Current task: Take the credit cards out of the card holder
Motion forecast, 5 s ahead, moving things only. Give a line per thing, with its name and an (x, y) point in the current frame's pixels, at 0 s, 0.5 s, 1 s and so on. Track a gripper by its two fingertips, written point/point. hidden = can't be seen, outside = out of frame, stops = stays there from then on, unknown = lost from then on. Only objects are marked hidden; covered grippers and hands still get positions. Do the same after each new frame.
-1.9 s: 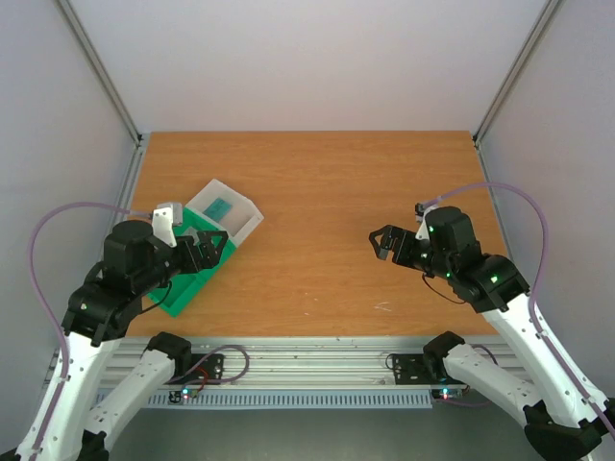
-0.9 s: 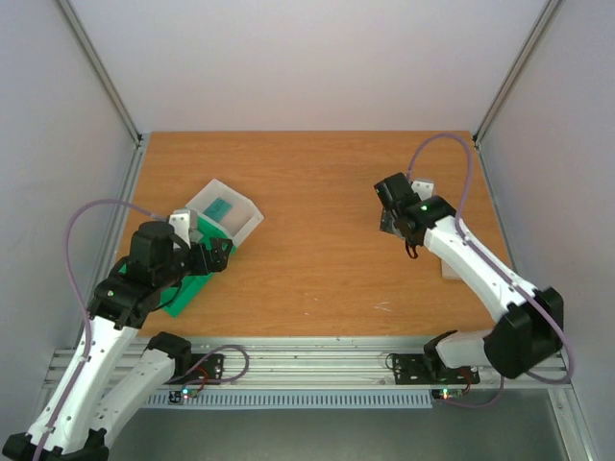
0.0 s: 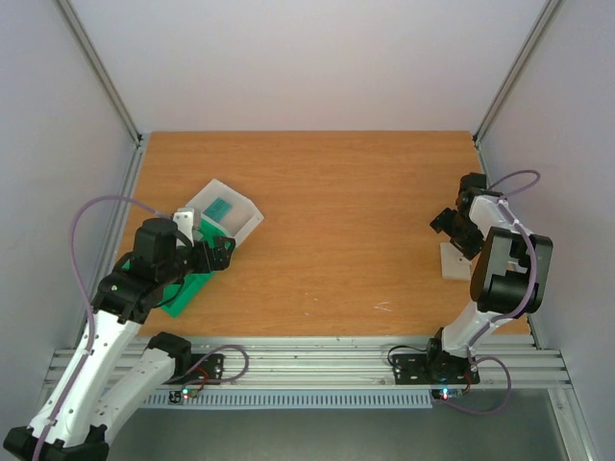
beige card holder: (455, 261) (455, 261) (432, 258) (421, 259) (416, 259) (402, 264) (389, 269) (382, 272) (379, 274) (358, 290) (351, 291)
robot's left gripper: (199, 243)/(234, 242) (198, 243)/(233, 242) (201, 243)/(236, 243) (205, 244)/(238, 245) (206, 244)/(239, 245) (208, 245)/(241, 245) (212, 247)/(245, 248) (214, 247)/(245, 249) (213, 247)/(245, 249) (214, 247)/(245, 249) (228, 255)/(251, 253)
robot's right gripper: (439, 232)/(465, 255) (428, 233)/(450, 256) (407, 230)/(427, 253) (401, 231)/(424, 252) (408, 237)/(433, 255) (378, 248)/(404, 262) (364, 265)/(391, 275) (407, 259)/(414, 261) (395, 266)/(402, 268) (366, 275)/(374, 277) (372, 296)/(380, 297)

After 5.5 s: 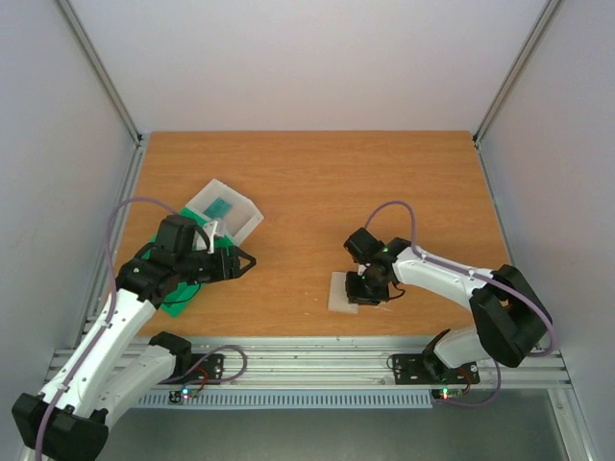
robot's left gripper: (236, 265)/(255, 261) (231, 264)/(255, 261) (224, 263)/(252, 261) (221, 265)/(248, 264) stops
robot's right gripper: (351, 301)/(358, 302) (345, 282)/(354, 283) (344, 287)/(353, 288) (342, 289)/(354, 289) (349, 287)/(355, 286) (349, 287)/(354, 286) (348, 289)/(355, 288) (352, 287)/(353, 287) (350, 285)/(352, 285) (347, 291)/(358, 289) (353, 290)/(355, 289)

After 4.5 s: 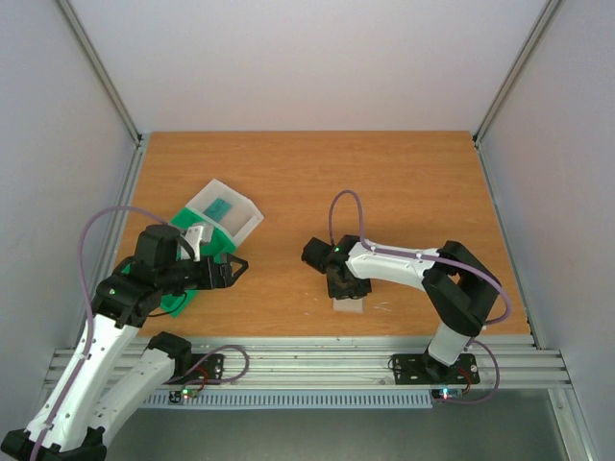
beige card holder: (349, 293) (349, 293) (339, 290) (320, 284) (308, 281) (296, 277) (289, 273) stops
robot's left gripper: (220, 266)/(247, 264) (220, 266)/(247, 264) (219, 266)/(246, 264) (225, 268)/(249, 263) (240, 275)/(261, 267) (250, 278)/(268, 269) (255, 277)/(271, 269) (257, 276)/(272, 269) (259, 279)/(272, 272) (262, 279)/(272, 273) (268, 276)/(268, 276)
robot's right gripper: (347, 291)/(358, 289) (353, 290)/(355, 289) (349, 286)/(350, 286) (331, 275)/(331, 275) (317, 270)/(317, 270) (302, 266)/(303, 266) (296, 258)/(296, 258) stops

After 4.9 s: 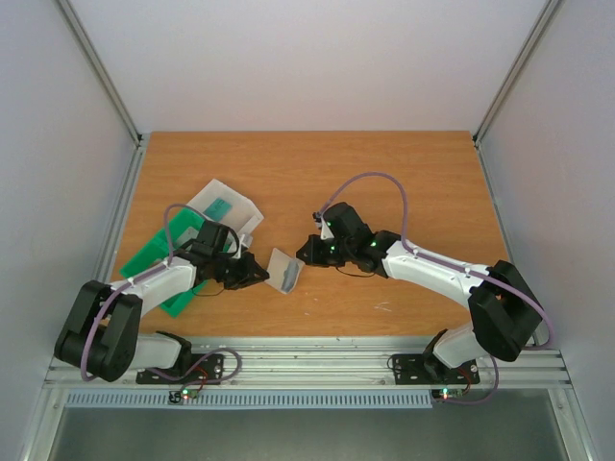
beige card holder: (284, 271) (287, 275) (291, 277) (294, 279) (295, 279) (299, 285) (302, 287) stops
teal VIP card: hidden (283, 274) (286, 276) (289, 279) (288, 279) (289, 283) (293, 285) (293, 285) (293, 285) (293, 285) (298, 283)
robot's left gripper: (267, 276)/(268, 276) (274, 280)/(274, 280) (274, 281)/(274, 281) (273, 284)/(273, 284) (273, 284)/(273, 284) (271, 290)/(271, 290) (267, 295)/(275, 290) (271, 283)/(275, 281) (277, 282)/(279, 281) stops
robot's right gripper: (298, 254)/(299, 254) (287, 252)/(287, 252) (317, 266)/(320, 266) (325, 259)/(340, 262) (286, 275)/(297, 276) (317, 287)/(325, 289) (323, 285)/(330, 286) (305, 273)/(312, 274) (301, 279)/(306, 281) stops

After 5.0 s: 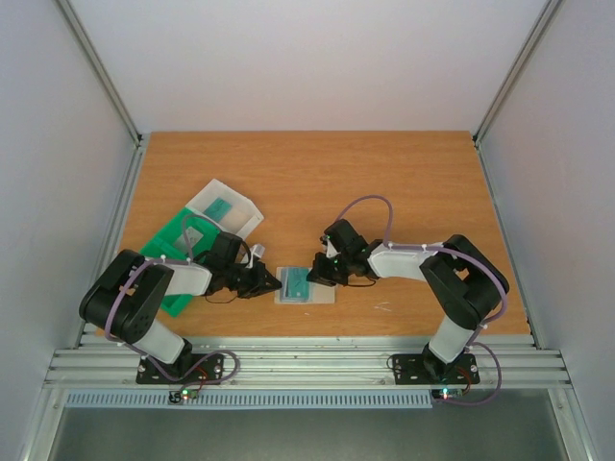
teal VIP card: (298, 282) (299, 282) (302, 282) (310, 278) (312, 263) (302, 245) (299, 245) (297, 248) (299, 262) (306, 271) (307, 268)
robot's left gripper: (280, 286)/(281, 285) (280, 286)/(281, 285) (280, 286)/(281, 285) (280, 285)/(282, 285) (275, 270)/(286, 264) (280, 253)/(287, 245) (287, 244)/(287, 243) (289, 252)/(289, 252) (294, 271)/(294, 271) (300, 275)/(300, 275) (292, 262)/(297, 262)
robot's right gripper: (308, 278)/(309, 278) (305, 277)/(309, 278) (309, 276)/(310, 276) (318, 270)/(318, 270) (321, 257)/(321, 257) (312, 240)/(312, 240) (306, 236)/(306, 236) (317, 238)/(322, 243) (314, 249)/(320, 250) (309, 261)/(310, 260) (310, 251)/(310, 251)

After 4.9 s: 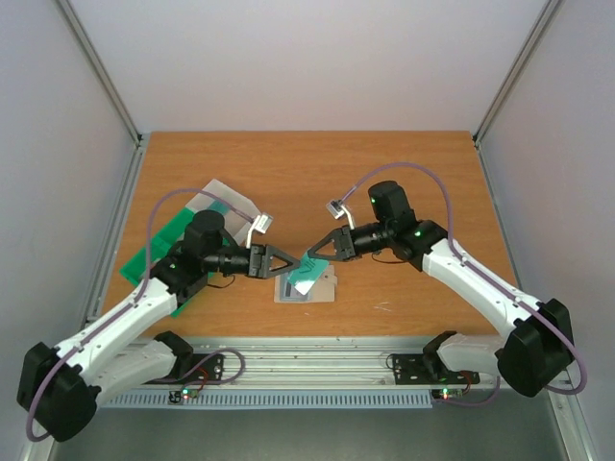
teal VIP card: (307, 273) (305, 245) (300, 235) (291, 232) (254, 219) (219, 206) (213, 209) stops
robot's left gripper: (293, 264)/(299, 264) (286, 254)/(292, 251) (289, 246)/(290, 246) (286, 246)/(286, 246) (251, 228)/(251, 228) (214, 211)/(214, 211) (208, 208)/(208, 208) (209, 205)/(209, 205) (209, 203)/(209, 203) (208, 207)/(210, 206) (204, 207)/(209, 200)
robot's right gripper: (310, 253)/(310, 253) (311, 226)/(311, 226) (310, 221)/(310, 221) (317, 222)/(319, 232) (324, 242)/(336, 252) (327, 249)/(342, 256) (327, 247)/(343, 254) stops

